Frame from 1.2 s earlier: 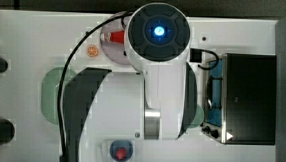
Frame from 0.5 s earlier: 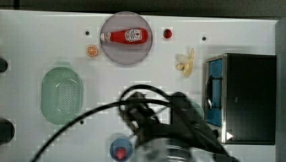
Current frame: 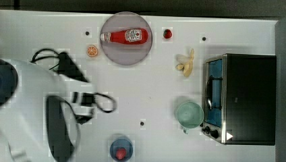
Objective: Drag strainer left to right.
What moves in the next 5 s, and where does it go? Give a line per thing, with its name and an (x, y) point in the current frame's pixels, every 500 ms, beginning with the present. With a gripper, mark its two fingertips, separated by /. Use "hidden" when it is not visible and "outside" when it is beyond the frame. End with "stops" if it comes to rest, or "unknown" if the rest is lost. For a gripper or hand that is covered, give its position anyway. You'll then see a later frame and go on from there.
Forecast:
green oval strainer: hidden hidden hidden (65, 96) (73, 97) (84, 97) (103, 95) (122, 94) (137, 95) (148, 95) (151, 95)
gripper: (85, 110)/(68, 86) (55, 126)/(51, 104) (56, 106)/(52, 86) (79, 107)/(78, 89) (84, 106)/(84, 88) (98, 109)/(99, 91) (116, 105)/(118, 87) (136, 104)/(137, 86) (148, 104)/(149, 85) (158, 104)/(160, 86) (163, 108)/(162, 89)

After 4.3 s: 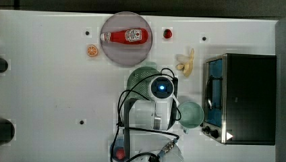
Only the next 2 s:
green oval strainer: (147, 95) (150, 95) (153, 96) stops
gripper: (157, 104)/(158, 85) (163, 106)/(164, 88) (158, 102)/(151, 83) (169, 96)/(153, 73) (179, 105)/(157, 77)

